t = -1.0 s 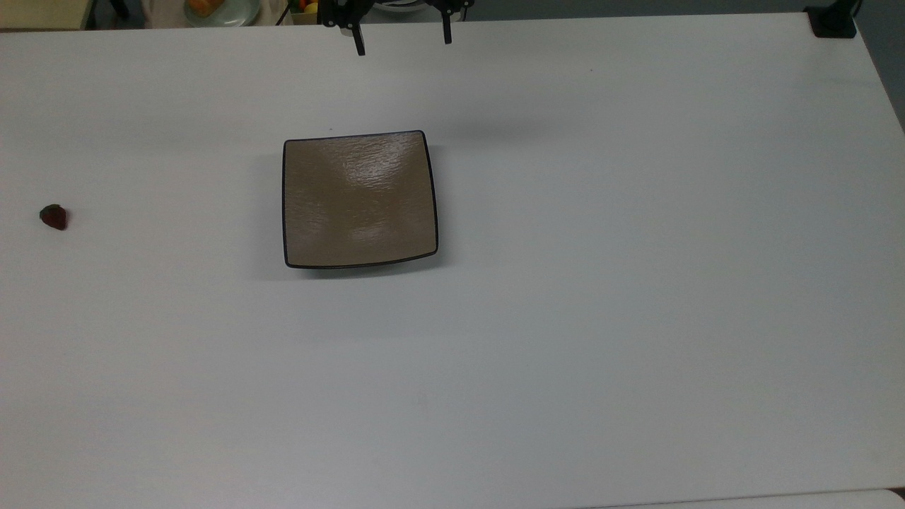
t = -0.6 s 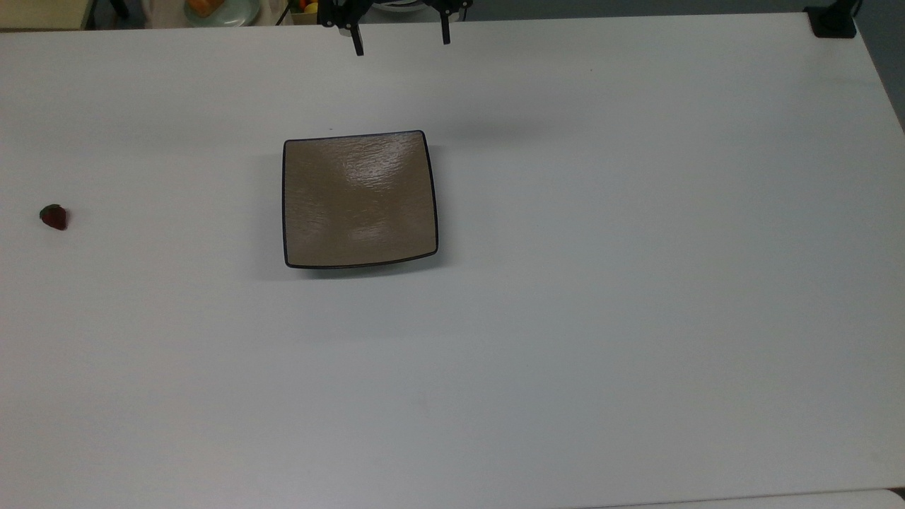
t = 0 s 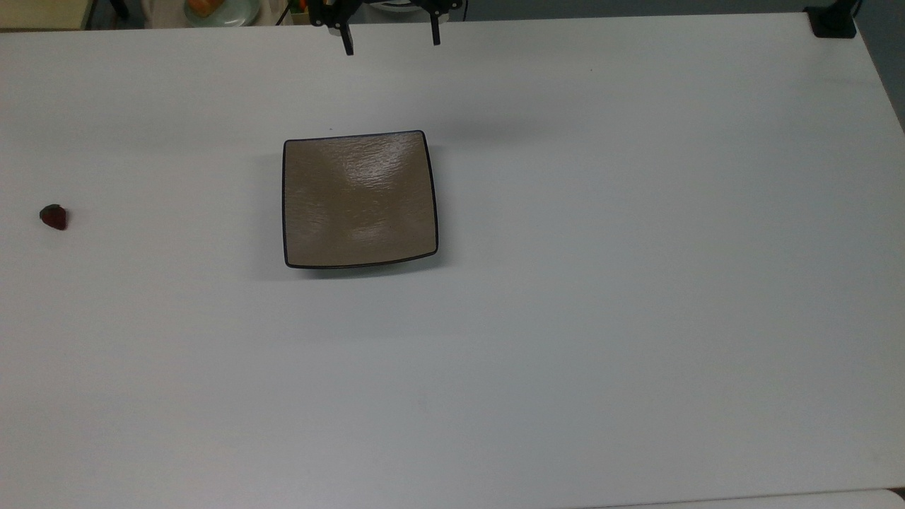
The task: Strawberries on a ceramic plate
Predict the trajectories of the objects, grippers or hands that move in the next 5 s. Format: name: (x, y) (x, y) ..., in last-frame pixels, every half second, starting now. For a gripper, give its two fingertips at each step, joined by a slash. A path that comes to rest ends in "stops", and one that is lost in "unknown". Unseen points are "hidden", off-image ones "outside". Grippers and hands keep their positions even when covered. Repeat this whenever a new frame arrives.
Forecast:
gripper: (352, 49)/(431, 40) (340, 50)/(419, 40) (268, 44)/(345, 42) (178, 62)/(252, 65) (85, 100)/(160, 104) (46, 147)/(115, 152) (31, 172)/(98, 176) (10, 194)/(77, 201) (18, 202)/(75, 209) (40, 210)/(72, 214) (47, 213)/(69, 216)

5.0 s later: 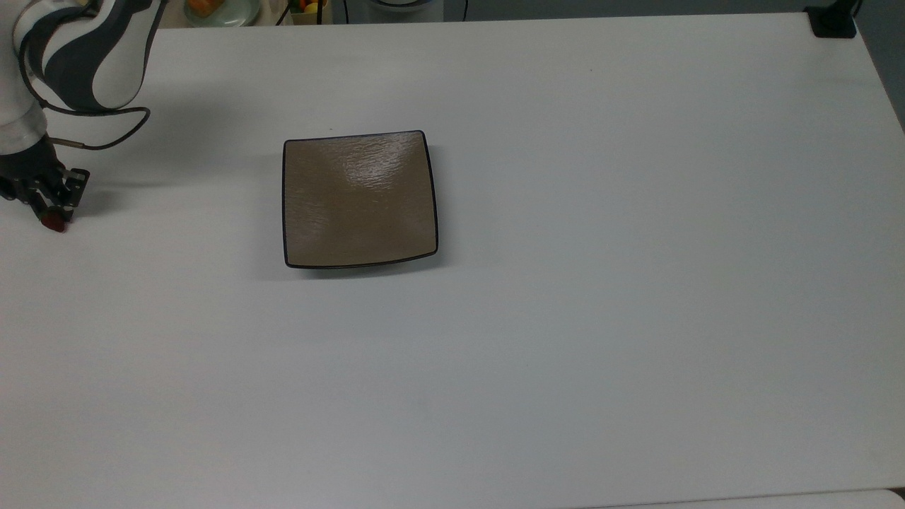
red strawberry: (54, 219) (75, 194) (143, 157) (239, 134) (324, 142) (345, 168) (348, 198) (356, 208) stops
gripper: (46, 213)/(68, 216) (64, 194)/(88, 195) (128, 145)/(154, 142) (227, 131)/(253, 125) (311, 140)/(335, 135) (332, 163)/(354, 158) (334, 197)/(355, 193) (342, 206)/(367, 200) (331, 185)/(395, 170) (327, 39)/(403, 24) outside

